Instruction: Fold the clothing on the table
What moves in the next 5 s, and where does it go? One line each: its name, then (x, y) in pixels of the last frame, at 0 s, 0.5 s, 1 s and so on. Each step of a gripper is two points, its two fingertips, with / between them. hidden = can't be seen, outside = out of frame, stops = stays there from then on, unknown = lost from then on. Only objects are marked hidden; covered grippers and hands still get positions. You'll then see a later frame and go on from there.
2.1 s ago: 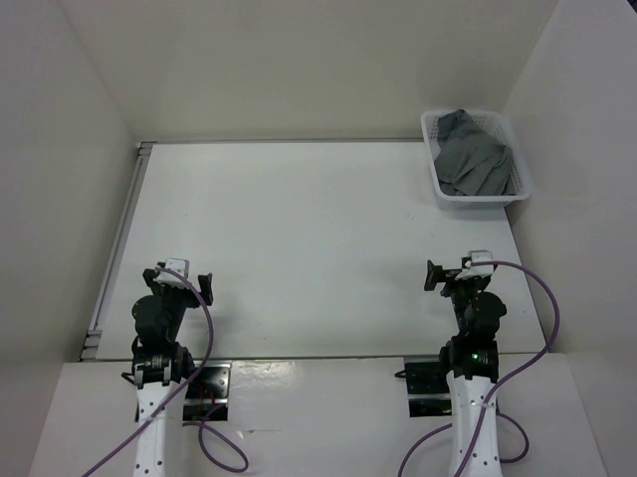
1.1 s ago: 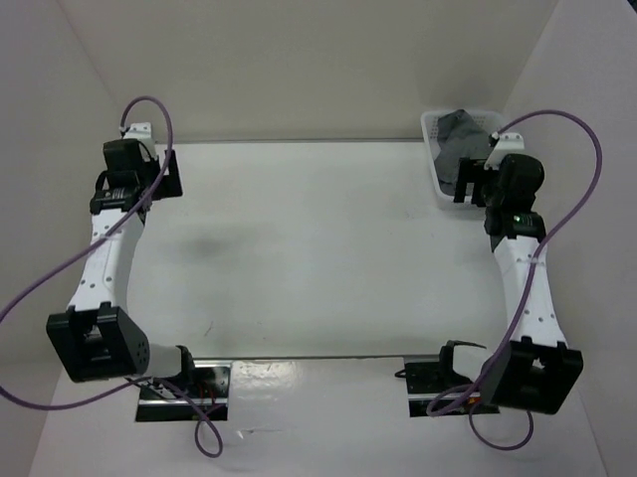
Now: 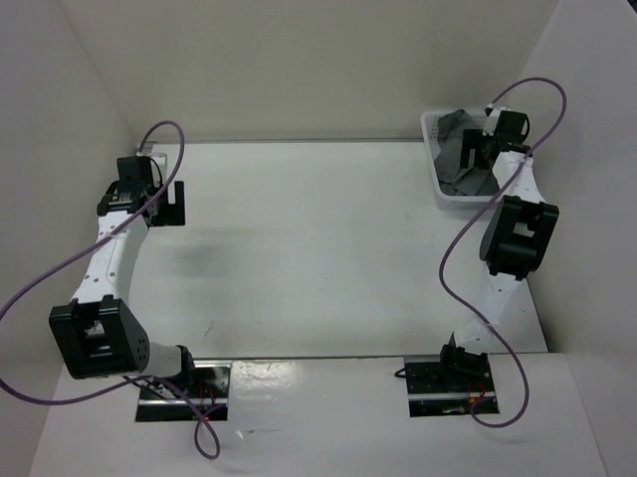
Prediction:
gray pleated skirt: (472, 158) (471, 158) (470, 148) (440, 148) (353, 201) (304, 244) (301, 248) (301, 248) (301, 248) (304, 247) (309, 244)
robot's left gripper: (140, 219)/(177, 218) (134, 226)/(171, 224) (137, 230)/(173, 228) (131, 226)/(168, 224) (126, 229)/(165, 226) (133, 231)/(171, 230) (165, 242)/(195, 242) (199, 253)/(219, 255) (222, 269)/(235, 272) (234, 267)/(234, 267) (245, 256)/(245, 256)
robot's right gripper: (464, 162)/(495, 163) (447, 174)/(475, 173) (458, 165)/(460, 164) (436, 54)/(437, 54) (352, 142)/(357, 136) (379, 176)/(409, 167) (309, 241)/(323, 210) (321, 267)/(331, 237) (344, 244)/(360, 218) (345, 251)/(360, 225) (343, 285)/(355, 258)

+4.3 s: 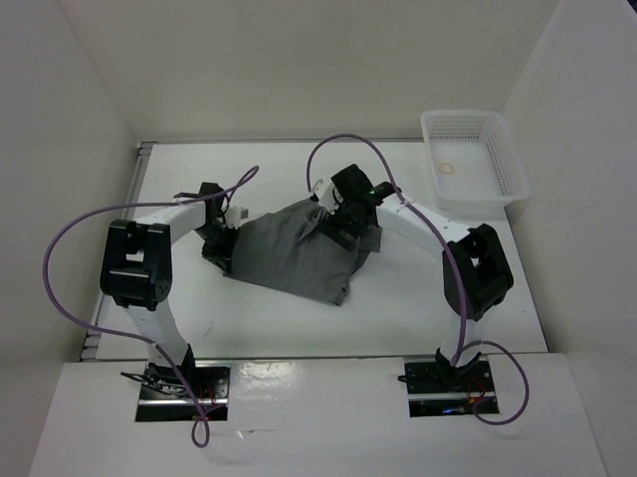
gray pleated skirt: (302, 248) (306, 245) (307, 241) (302, 238) (302, 236) (296, 222) (289, 209) (275, 232) (275, 270) (277, 263) (276, 242)
robot's left gripper: (230, 271)/(230, 271) (243, 258)/(243, 258) (234, 253)/(234, 253) (228, 251)/(228, 251) (228, 251)/(228, 251) (227, 252)/(227, 252) (214, 188)/(214, 188) (194, 208)/(194, 208) (200, 232)/(200, 232) (216, 209)/(216, 209) (205, 167)/(230, 174)
robot's right gripper: (344, 244)/(360, 218) (343, 274)/(356, 247) (346, 292)/(358, 266) (327, 314)/(332, 284) (326, 298)/(331, 269) (330, 279)/(330, 279) (334, 184)/(334, 184) (356, 178)/(356, 178) (375, 208)/(375, 208) (345, 185)/(345, 185) (333, 162)/(353, 150)

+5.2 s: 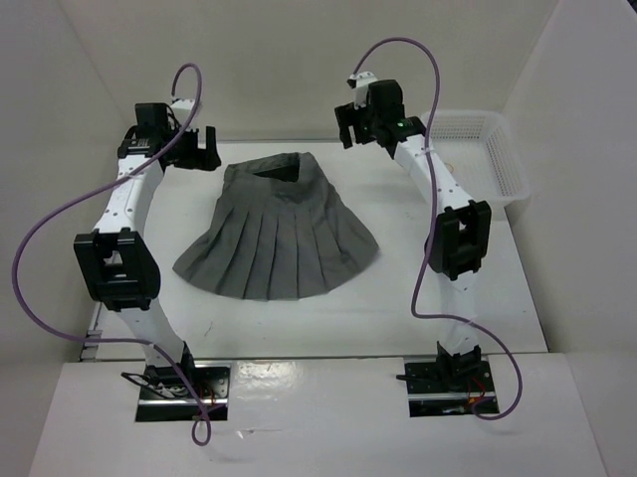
gray pleated skirt: (276, 235) (276, 232) (276, 231) (276, 231) (277, 234) (283, 250) (292, 267) (292, 266) (292, 265) (291, 265) (289, 259)
robot's left gripper: (191, 158)/(221, 162) (202, 200)/(230, 204) (212, 205)/(233, 210) (222, 206)/(250, 211) (226, 221)/(254, 224) (229, 236)/(257, 239) (225, 231)/(255, 235) (186, 205)/(219, 211) (161, 234)/(196, 238) (163, 239)/(197, 243) (165, 241)/(199, 245)
robot's right gripper: (340, 138)/(365, 128) (325, 210)/(343, 191) (332, 216)/(349, 197) (308, 203)/(328, 186) (306, 218)/(327, 203) (322, 239)/(343, 223) (330, 240)/(351, 221) (306, 206)/(322, 181) (300, 194)/(310, 168) (294, 203)/(301, 179) (301, 223)/(303, 213)

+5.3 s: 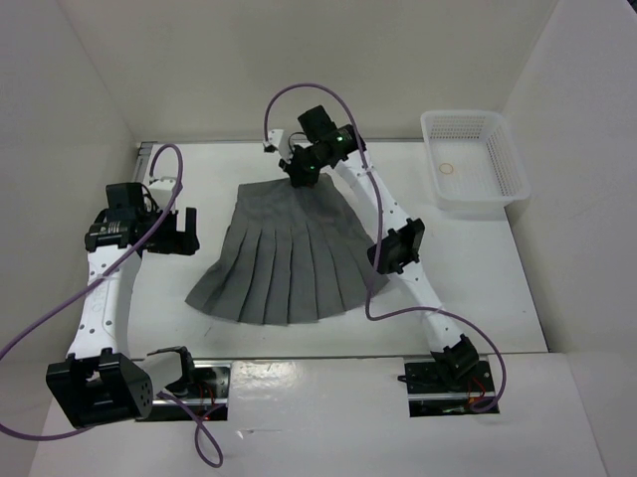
gray pleated skirt: (288, 255) (287, 252) (289, 250) (289, 250) (289, 250) (289, 250) (289, 250) (288, 250) (284, 256) (282, 262) (280, 267)
robot's left gripper: (164, 241)/(198, 244) (164, 241)/(198, 244) (174, 234)/(205, 236) (209, 203)/(236, 206) (226, 192)/(248, 195) (229, 193)/(249, 196) (235, 198)/(248, 200) (239, 197)/(239, 197) (213, 201)/(213, 201) (221, 228)/(221, 228) (208, 233)/(208, 233)
robot's right gripper: (293, 187)/(293, 187) (295, 179)/(313, 157) (344, 186)/(361, 174) (343, 206)/(360, 193) (353, 208)/(372, 195) (357, 204)/(377, 190) (358, 204)/(378, 190) (357, 204)/(378, 190) (356, 204)/(376, 191) (326, 178)/(344, 165) (311, 187)/(326, 175)

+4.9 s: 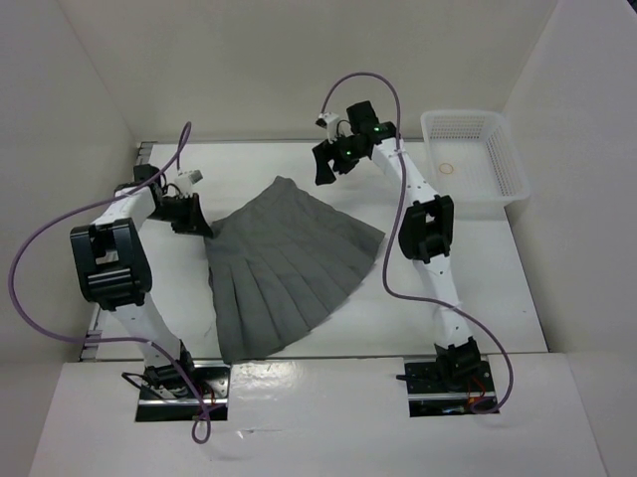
gray pleated skirt: (282, 266) (276, 267) (276, 267) (282, 269) (291, 277) (291, 278) (292, 281) (291, 281) (286, 269) (283, 206) (289, 199)
robot's left gripper: (212, 234)/(212, 234) (204, 235)/(204, 235) (204, 238)/(204, 238) (210, 222)/(210, 222) (240, 220)/(240, 220) (236, 225)/(236, 225) (233, 228)/(233, 228) (233, 228)/(233, 228) (222, 210)/(222, 210) (219, 161)/(219, 161) (212, 159)/(212, 159)
robot's right gripper: (315, 184)/(331, 171) (293, 207)/(306, 194) (301, 209)/(301, 209) (329, 212)/(329, 212) (338, 202)/(363, 184) (312, 194)/(333, 179) (319, 194)/(338, 180) (318, 204)/(329, 195) (324, 195)/(324, 195) (342, 146)/(342, 146) (355, 141)/(355, 141)

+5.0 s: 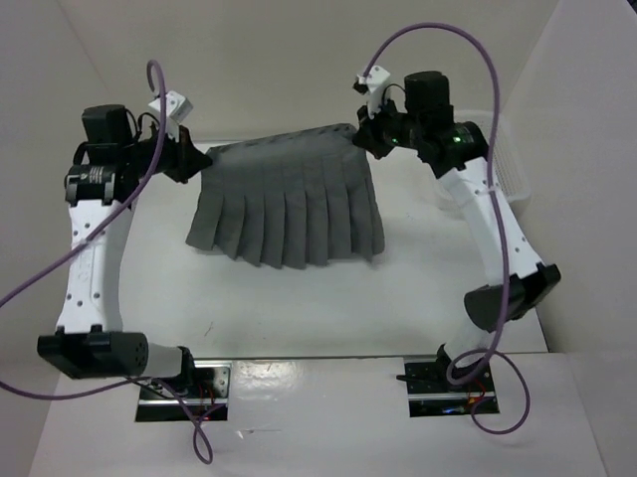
gray pleated skirt: (289, 199) (290, 211) (289, 237) (287, 257) (284, 244) (284, 244) (284, 244) (284, 245) (282, 248) (288, 270) (289, 272)
robot's left gripper: (210, 159)/(210, 159) (194, 174)/(194, 174) (211, 179)/(211, 179) (232, 192)/(232, 192) (201, 156)/(228, 160) (204, 193)/(231, 195) (204, 211)/(232, 215) (188, 226)/(218, 228) (182, 227)/(213, 229) (182, 229)/(213, 231) (191, 215)/(219, 218)
robot's right gripper: (356, 138)/(356, 138) (369, 138)/(369, 138) (356, 157)/(356, 157) (348, 189)/(348, 189) (352, 159)/(377, 147) (336, 207)/(359, 190) (326, 224)/(347, 207) (306, 229)/(327, 213) (301, 234)/(324, 219) (309, 250)/(332, 233) (302, 227)/(324, 207)

